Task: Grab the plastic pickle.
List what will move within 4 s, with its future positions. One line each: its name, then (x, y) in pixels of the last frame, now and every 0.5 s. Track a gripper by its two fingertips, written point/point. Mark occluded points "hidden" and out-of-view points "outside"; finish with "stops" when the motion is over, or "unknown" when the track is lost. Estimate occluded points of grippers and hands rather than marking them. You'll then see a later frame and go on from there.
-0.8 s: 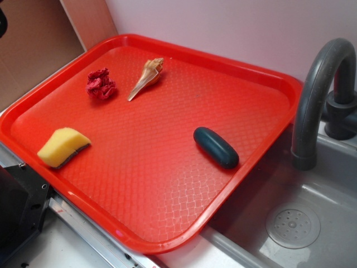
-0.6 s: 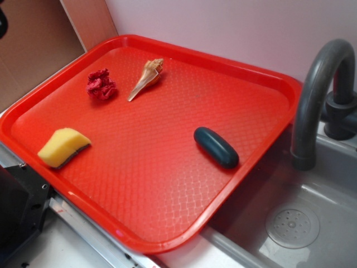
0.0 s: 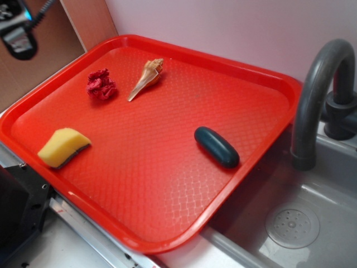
dark green plastic pickle: (216, 147) (216, 147) (216, 147) (216, 147) (219, 146) (227, 139) (216, 140) (154, 67) (117, 22)
black robot gripper: (26, 54)/(27, 23) (80, 72)/(97, 38) (123, 103)/(146, 70) (165, 134)/(195, 102) (197, 160)/(231, 132) (213, 156)/(236, 135) (206, 161)/(225, 139) (154, 90)/(162, 66) (123, 47)/(124, 22)

